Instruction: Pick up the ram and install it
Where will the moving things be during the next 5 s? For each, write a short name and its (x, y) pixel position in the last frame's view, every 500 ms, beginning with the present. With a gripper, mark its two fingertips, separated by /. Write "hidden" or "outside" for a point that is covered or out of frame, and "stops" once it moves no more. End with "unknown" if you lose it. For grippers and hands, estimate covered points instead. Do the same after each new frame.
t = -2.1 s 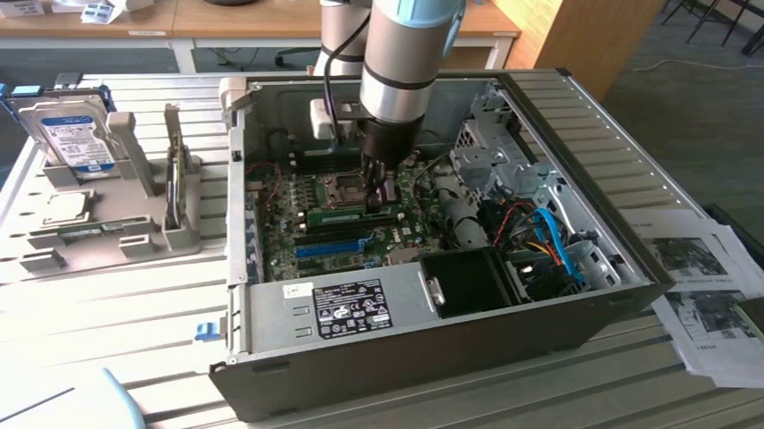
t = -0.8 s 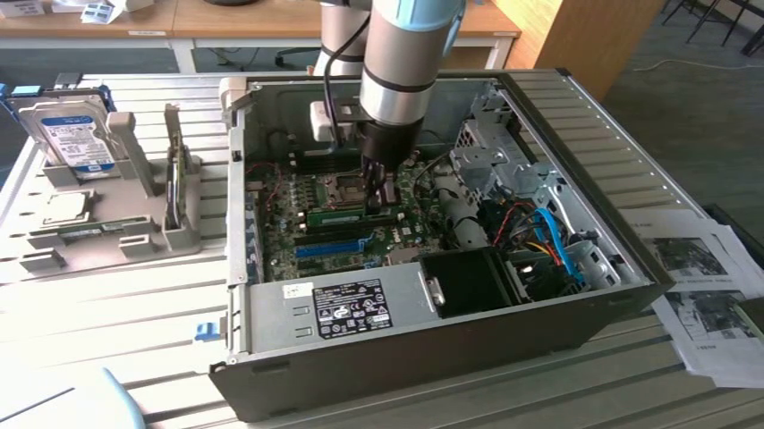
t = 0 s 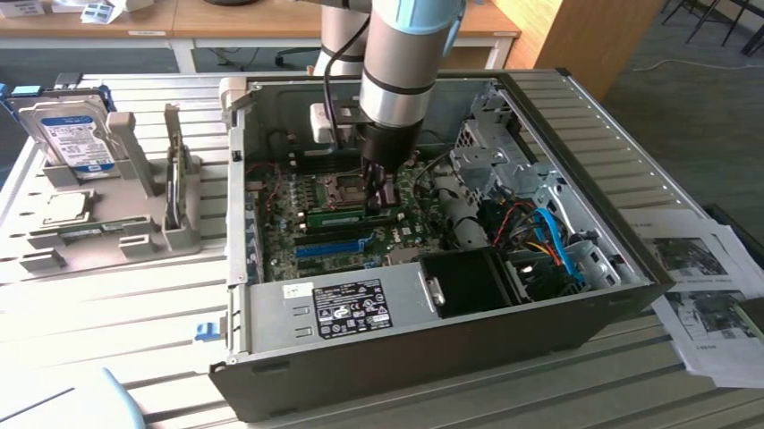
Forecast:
black robot gripper: (372, 216)/(371, 212) (372, 216)/(371, 213) (372, 217)/(371, 213) (372, 217)/(371, 212) (373, 216)/(371, 209) (373, 213)/(372, 205) (374, 210)/(373, 202) (374, 206)/(373, 198) (375, 203)/(374, 195) stops

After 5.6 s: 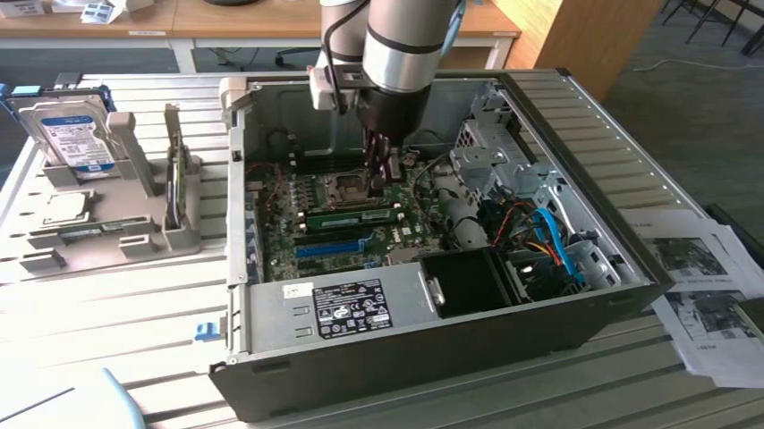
black robot gripper: (376, 197)/(375, 188) (376, 196)/(375, 187) (376, 195)/(375, 186) (376, 193)/(375, 185) (377, 191)/(376, 183) (377, 189)/(376, 181) (377, 186)/(376, 178) (378, 182)/(377, 174) (379, 179)/(378, 170) (380, 175)/(378, 167) (380, 172)/(378, 163)

